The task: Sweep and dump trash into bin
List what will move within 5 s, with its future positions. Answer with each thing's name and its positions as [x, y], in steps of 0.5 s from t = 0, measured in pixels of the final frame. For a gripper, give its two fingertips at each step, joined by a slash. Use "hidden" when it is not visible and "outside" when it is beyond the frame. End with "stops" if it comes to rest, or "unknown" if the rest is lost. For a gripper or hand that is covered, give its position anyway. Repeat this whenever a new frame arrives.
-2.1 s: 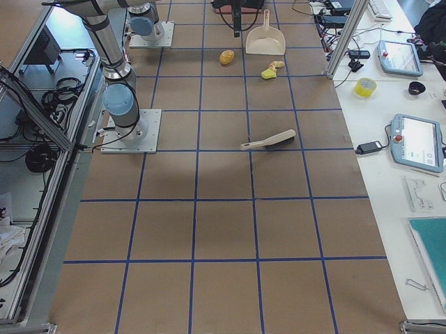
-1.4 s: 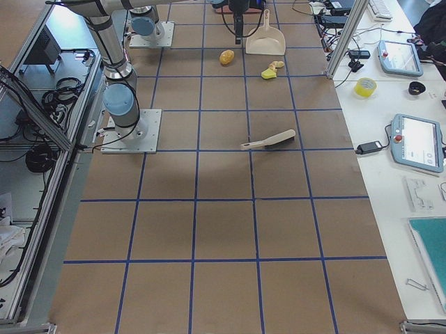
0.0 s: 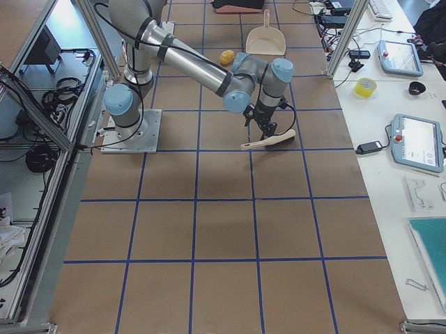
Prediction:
beige hand brush with dark bristles: [272, 141] [272, 141] [271, 140] [269, 138] [268, 135] [269, 118] [269, 101] [260, 87] [255, 77] [255, 72] [256, 72]
beige dustpan: [266, 39] [266, 39] [266, 39] [266, 39] [266, 39] [270, 38] [273, 37] [274, 42] stops
robot's left gripper: outside [256, 2]/[270, 2] [258, 13]/[272, 12] [260, 19]/[274, 19] [262, 21]/[275, 20] [267, 22]/[273, 22] [271, 17]/[277, 17] [272, 21]/[278, 21] [273, 28]/[278, 27] [273, 29]/[278, 28] [273, 23]/[279, 23]
robot's right gripper: [246, 127]/[261, 140] [243, 139]/[256, 152] [244, 142]/[256, 154] [247, 146]/[253, 152] [248, 146]/[252, 150] [248, 126]/[251, 130] [245, 100]/[246, 103] [237, 83]/[237, 87] [232, 68]/[231, 71] [233, 62]/[231, 65] [236, 63]/[235, 67]

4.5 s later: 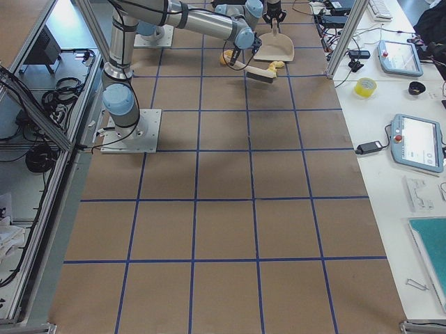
beige hand brush with dark bristles: [255, 72] [256, 72] [258, 71] [259, 66] [261, 57] [263, 48] [261, 50] [256, 53] [242, 58] [228, 63] [218, 63]
beige dustpan: [275, 45] [275, 42] [274, 43] [272, 43] [272, 44] [272, 44] [272, 45] [270, 43] [264, 37] [258, 30] [247, 31]
yellow sponge piece: [268, 74] [270, 71] [271, 70] [271, 69] hidden hidden hidden [270, 48] [265, 43] [259, 38] [248, 40]
small curved bread piece: [277, 65] [277, 65] [277, 63] [277, 63] hidden hidden hidden [277, 45] [271, 39] [266, 33] [255, 34]
robot's left gripper: [273, 29]/[278, 28] [273, 23]/[279, 23] [272, 24]/[277, 24] [272, 25]/[277, 25] [272, 25]/[277, 25] [272, 25]/[277, 25] [273, 25]/[278, 25] [273, 27]/[279, 27] [272, 27]/[277, 26] [264, 14]/[269, 14] [246, 13]/[251, 13]
robot's right gripper: [233, 62]/[231, 65] [236, 63]/[235, 67] [237, 64]/[236, 67] [240, 60]/[238, 64] [240, 50]/[239, 54] [242, 42]/[241, 46] [239, 46]/[239, 49] [236, 49]/[236, 52] [222, 55]/[221, 58] [207, 57]/[206, 59] [190, 52]/[188, 54]

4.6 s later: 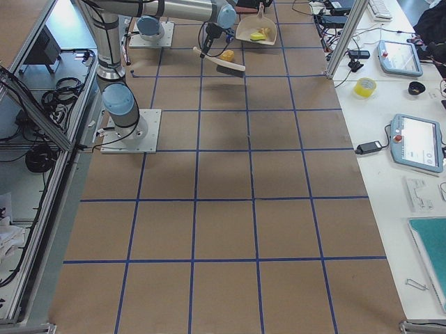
beige hand brush with dark bristles: [224, 64] [216, 63] [208, 62] [216, 54] [224, 47] [232, 42] [240, 48] [248, 54] [255, 69] [262, 98] [268, 127]
beige dustpan: [256, 29] [244, 32] [231, 36] [233, 37] [234, 37] [236, 37] [240, 32] [244, 28] [247, 26] hidden hidden
orange potato-shaped lump: [226, 57] [226, 57] [227, 57] [229, 49] [231, 41] [232, 35] hidden hidden hidden hidden hidden
yellow sponge piece: [258, 37] [245, 41] [232, 44] [235, 42] [238, 40] [240, 38] hidden hidden hidden hidden hidden
small curved bread piece: [264, 31] [252, 35] [240, 38] [242, 38] [243, 37] [245, 37] hidden hidden hidden hidden hidden
robot's left gripper: [259, 13]/[264, 13] [242, 14]/[247, 15] [235, 18]/[240, 18] [235, 21]/[239, 20] [236, 19]/[241, 18] [236, 20]/[241, 19] [237, 20]/[242, 19] [241, 17]/[246, 17] [248, 1]/[253, 1] outside outside
robot's right gripper: [202, 55]/[201, 57] [187, 50]/[185, 53] [186, 48]/[184, 51] [192, 48]/[191, 51] [202, 40]/[201, 43] [208, 31]/[207, 35] [208, 37]/[208, 40] [220, 42]/[219, 45] [235, 63]/[235, 66] [243, 98]/[243, 103] [244, 131]/[244, 135]

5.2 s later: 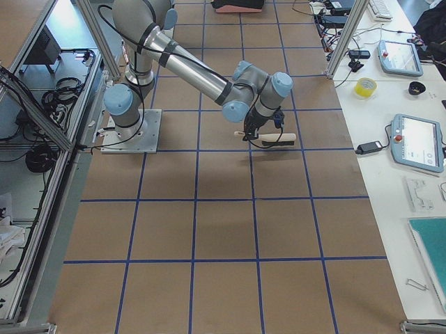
robot's left gripper: outside outside outside outside outside outside outside outside outside outside [270, 0]/[276, 0]
robot's right gripper: [243, 136]/[244, 140] [243, 139]/[243, 144] [245, 140]/[245, 145] [248, 135]/[249, 151] [257, 117]/[259, 133] [256, 69]/[260, 85] [244, 34]/[246, 48] [237, 31]/[239, 44] [244, 33]/[249, 46] stops

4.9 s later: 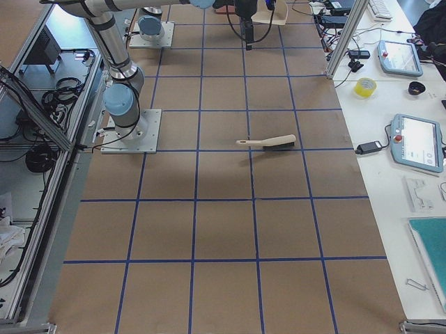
beige dustpan: [269, 11] [270, 21] [272, 31] [271, 37] [269, 38] stops
robot's left gripper: outside [270, 14]/[275, 14] [271, 20]/[276, 20] [269, 21]/[274, 21] [266, 23]/[271, 23] [266, 21]/[271, 21] [265, 20]/[273, 20] [266, 10]/[274, 12] outside outside outside

